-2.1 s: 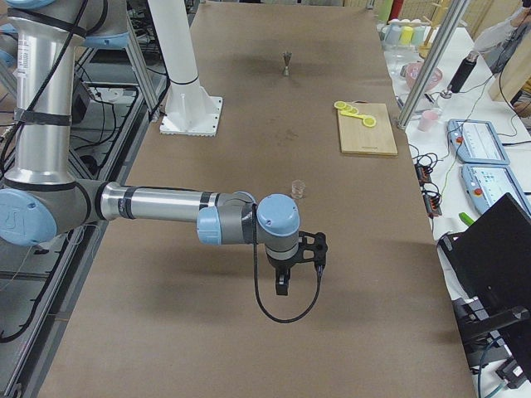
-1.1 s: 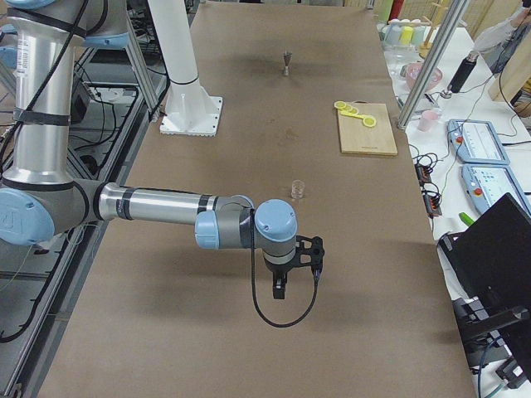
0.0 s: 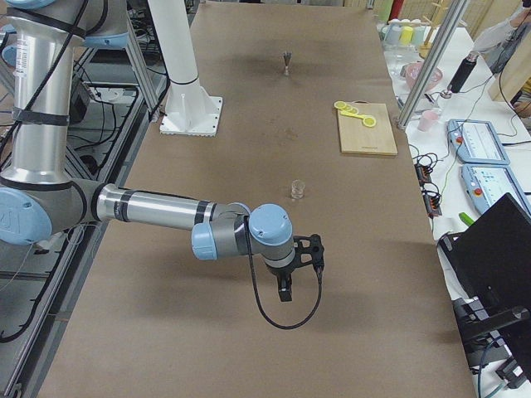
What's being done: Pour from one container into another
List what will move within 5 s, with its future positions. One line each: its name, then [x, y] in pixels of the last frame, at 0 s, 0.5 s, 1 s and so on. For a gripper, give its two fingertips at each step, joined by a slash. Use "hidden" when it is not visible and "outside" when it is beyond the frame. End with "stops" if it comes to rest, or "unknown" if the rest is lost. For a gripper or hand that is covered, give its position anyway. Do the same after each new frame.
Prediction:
robot's right gripper: [286, 262]/[289, 293] [288, 246]/[293, 276] [299, 229]/[308, 257] [310, 206]/[323, 231] [313, 197]/[331, 217] [311, 194]/[331, 211] [296, 195]/[317, 209] [285, 197]/[306, 208] [287, 194]/[308, 204] stops

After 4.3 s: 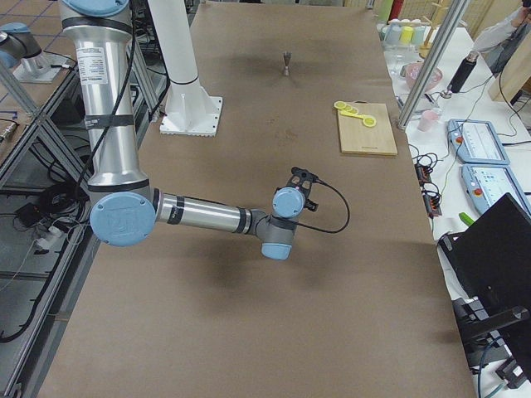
robot's left gripper: outside/[296, 5] outside/[298, 3] [303, 0]/[303, 6] [297, 12]/[301, 18] [291, 28]/[296, 32] [283, 36]/[286, 40] [278, 36]/[279, 41] [282, 33]/[283, 40] [284, 41]/[285, 46] [280, 45]/[280, 50] [276, 49]/[276, 55]
robot's right gripper: [288, 194]/[310, 203] [288, 196]/[310, 204] [287, 193]/[309, 201] [291, 192]/[314, 199] [291, 192]/[312, 198] [283, 190]/[305, 196] [280, 191]/[301, 196] [279, 193]/[300, 198] [283, 196]/[305, 199] [287, 194]/[308, 197] [288, 193]/[309, 196]

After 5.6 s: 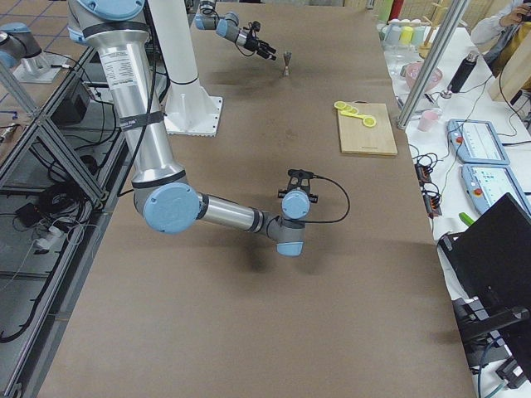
steel jigger: [286, 64] [286, 64] [286, 64] [286, 64] [286, 64] [286, 64] [286, 64] [287, 63] [288, 62] [294, 58] [301, 53]
robot's left gripper: [275, 53]/[276, 59] [276, 57]/[276, 63] [280, 59]/[280, 65] [283, 58]/[284, 65] [286, 60]/[287, 67] [288, 62]/[289, 67] [289, 63]/[290, 67] [290, 65]/[290, 69] [291, 65]/[292, 67] [296, 58]/[296, 60] [304, 53]/[304, 55]

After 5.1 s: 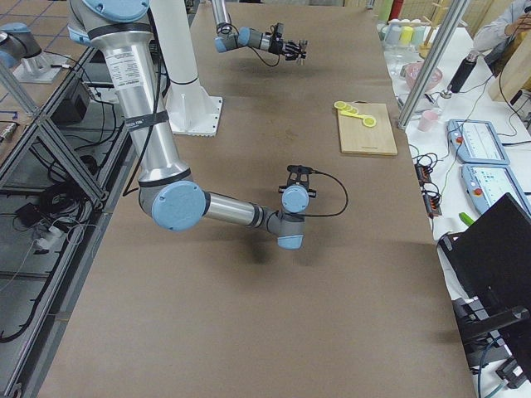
small clear glass cup: hidden hidden hidden hidden hidden [307, 119] hidden hidden hidden [303, 98] [305, 95]
steel jigger: [302, 52] [298, 63] [295, 72] [295, 76] [295, 80] [295, 83] hidden hidden hidden hidden hidden
robot's left gripper: [305, 54]/[305, 57] [305, 66]/[304, 69] [299, 77]/[297, 80] [302, 82]/[300, 85] [299, 85]/[297, 87] [295, 89]/[292, 91] [294, 91]/[291, 93] [295, 91]/[292, 93] [295, 91]/[292, 93] [296, 95]/[293, 97] [296, 96]/[294, 98]
robot's right gripper: [293, 189]/[304, 190] [296, 181]/[308, 182] [302, 166]/[313, 167] [309, 144]/[321, 145] [307, 127]/[318, 128] [302, 120]/[313, 121] [295, 113]/[306, 114] [293, 105]/[304, 106] [294, 100]/[305, 101] [295, 101]/[306, 102] [297, 104]/[308, 105]

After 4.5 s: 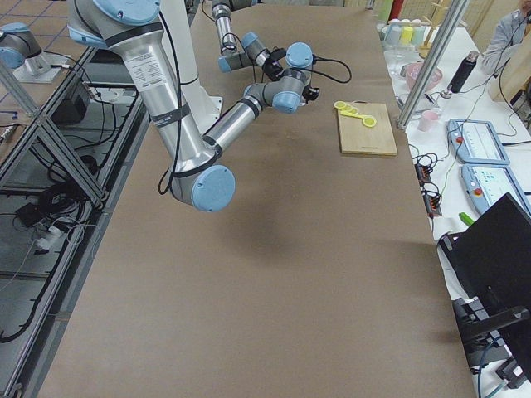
small clear glass cup: [303, 98] [305, 95] [308, 92] [307, 90] [302, 88] [298, 87] [296, 86] [296, 84] stops
robot's right gripper: [295, 101]/[306, 102] [297, 104]/[308, 105] [303, 99]/[315, 101] [301, 92]/[312, 94] [295, 91]/[306, 92] [292, 91]/[303, 92] stops

